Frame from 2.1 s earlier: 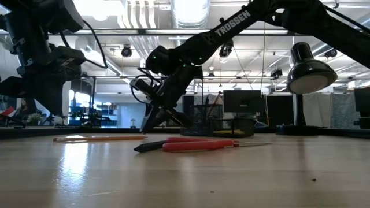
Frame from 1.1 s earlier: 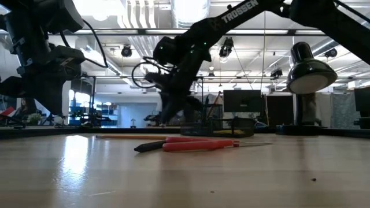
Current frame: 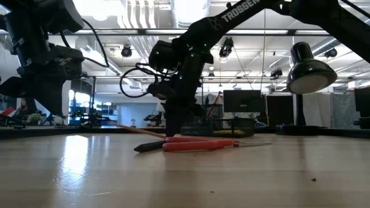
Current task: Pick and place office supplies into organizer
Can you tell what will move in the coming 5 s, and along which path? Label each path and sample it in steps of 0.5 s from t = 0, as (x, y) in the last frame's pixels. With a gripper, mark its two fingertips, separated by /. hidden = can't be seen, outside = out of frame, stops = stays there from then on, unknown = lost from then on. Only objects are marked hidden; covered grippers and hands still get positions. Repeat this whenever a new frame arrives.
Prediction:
orange pencil: (140, 131) (139, 130) (139, 130) (140, 130) (144, 130) (146, 130) (146, 130) (146, 130) (146, 128) (151, 107) (156, 86)
robot's left gripper: (56, 111)/(56, 111) (63, 107)/(63, 107) (95, 98)/(95, 98) (108, 116)/(108, 118) (114, 115)/(113, 117) (120, 119)/(118, 122) (126, 122)/(122, 125) (127, 123)/(124, 125) (120, 128)/(119, 129) (117, 120)/(117, 121) (133, 77)/(132, 77)
robot's right gripper: (169, 138)/(169, 138) (169, 140)/(169, 140) (169, 140)/(170, 140) (170, 141)/(171, 141) (173, 141)/(173, 141) (176, 141)/(176, 141) (176, 141)/(176, 141) (176, 142)/(176, 142) (177, 142)/(177, 142) (186, 102)/(186, 102) (234, 53)/(235, 53)

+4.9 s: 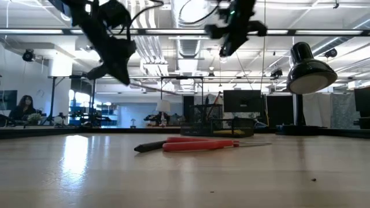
orange pencil: (156, 90) (172, 83) (181, 90) (191, 97) (193, 105) (193, 109) stops
robot's left gripper: (129, 83)/(129, 83) (153, 69)/(153, 69) (166, 73)/(166, 73) (175, 81)/(175, 81) (180, 88)/(179, 89) (187, 74)/(182, 81) (154, 71)/(154, 71) (114, 88)/(118, 79) (91, 96)/(96, 82) (61, 84)/(61, 77) (36, 88)/(33, 80)
robot's right gripper: (227, 57)/(227, 57) (253, 53)/(253, 53) (253, 56)/(253, 56) (252, 57)/(253, 57) (253, 58)/(253, 58) (254, 61)/(255, 61) (258, 76)/(258, 76) (249, 94)/(249, 95) (232, 98)/(226, 99) (199, 109)/(193, 111) (177, 120)/(175, 120)

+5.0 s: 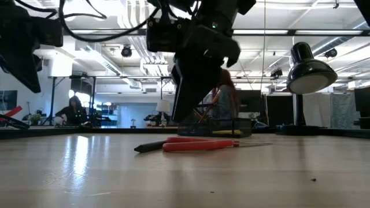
red-handled scissors: (215, 144) (216, 144) (217, 143) (220, 126) (224, 57) (220, 63) (206, 78) (198, 97) (198, 103) stops
robot's left gripper: (36, 88)/(33, 80) (34, 86)/(31, 77) (35, 88)/(32, 80) (35, 88)/(32, 81) (45, 87)/(43, 81) (59, 82)/(59, 76) (66, 83)/(67, 79) (66, 89)/(65, 88) (64, 90)/(63, 89) (56, 95)/(54, 92) (61, 90)/(57, 84)
robot's right gripper: (177, 120)/(175, 120) (186, 144)/(181, 140) (189, 160)/(185, 157) (185, 142)/(185, 142) (217, 29)/(219, 29) (229, 46)/(231, 46) (205, 59)/(206, 59) (196, 77)/(197, 77) (195, 84)/(204, 84) (177, 80)/(189, 86) (157, 114)/(178, 123)

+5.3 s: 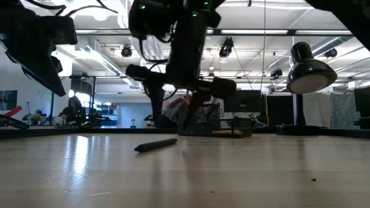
black pen: (156, 145) (175, 143) (194, 142) (201, 117) (200, 78) hidden hidden hidden hidden hidden hidden
robot's left gripper: (61, 91)/(57, 84) (62, 91)/(58, 84) (61, 91)/(56, 85) (62, 91)/(57, 86) (64, 91)/(60, 85) (64, 91)/(60, 86) (66, 94)/(63, 92) (83, 90)/(84, 88) (131, 78)/(135, 70) (166, 107)/(170, 103) (172, 117)/(173, 116)
robot's right gripper: (159, 124)/(182, 130) (171, 143)/(195, 142) (180, 148)/(193, 146) (191, 132)/(191, 131) (198, 52)/(198, 52) (195, 64)/(195, 64) (207, 64)/(207, 64) (213, 42)/(213, 42) (220, 64)/(220, 64) (220, 65)/(223, 65) (222, 65)/(230, 64)

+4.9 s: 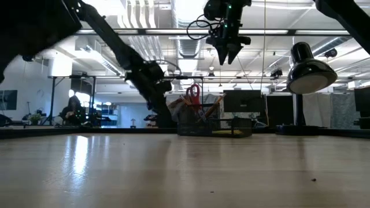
robot's left gripper: (170, 118)/(171, 116) (177, 120)/(177, 119) (181, 130)/(181, 129) (185, 128)/(185, 129) (185, 131)/(186, 132) (184, 132)/(184, 133) (186, 130)/(186, 130) (179, 126)/(179, 126) (175, 125)/(175, 125) (176, 128)/(176, 128) (177, 133)/(176, 134)
robot's right gripper: (222, 65)/(229, 64) (226, 67)/(234, 65) (227, 68)/(234, 67) (228, 68)/(235, 67) stops

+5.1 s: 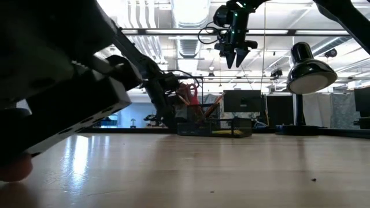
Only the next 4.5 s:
orange pencil: (193, 109) (193, 109) (193, 109) (193, 109) (193, 109) (193, 109) (193, 109) (194, 108) (198, 108) (203, 109)
red-handled scissors: (194, 104) (194, 104) (194, 104) (194, 103) (194, 103) (194, 103) (194, 103) (195, 104) (197, 104) (202, 104)
black mesh desk organizer: (214, 121) (214, 121) (214, 121) (214, 121) (214, 121) (214, 121) (214, 121) (216, 122) (220, 122) (225, 122)
robot's left gripper: (177, 133)/(177, 133) (180, 132)/(180, 133) (177, 134)/(177, 134) (177, 134)/(177, 134) (178, 134)/(178, 134) (180, 133)/(180, 133) (180, 133)/(180, 133) (180, 133)/(180, 133) (176, 120)/(176, 120) (163, 119)/(163, 119)
robot's right gripper: (230, 69)/(237, 68) (230, 69)/(237, 68) (221, 75)/(227, 78) (216, 102)/(223, 107) (215, 118)/(223, 124) (211, 126)/(218, 132) (205, 124)/(210, 130) (208, 127)/(210, 129) (213, 122)/(215, 124) (226, 89)/(227, 90)

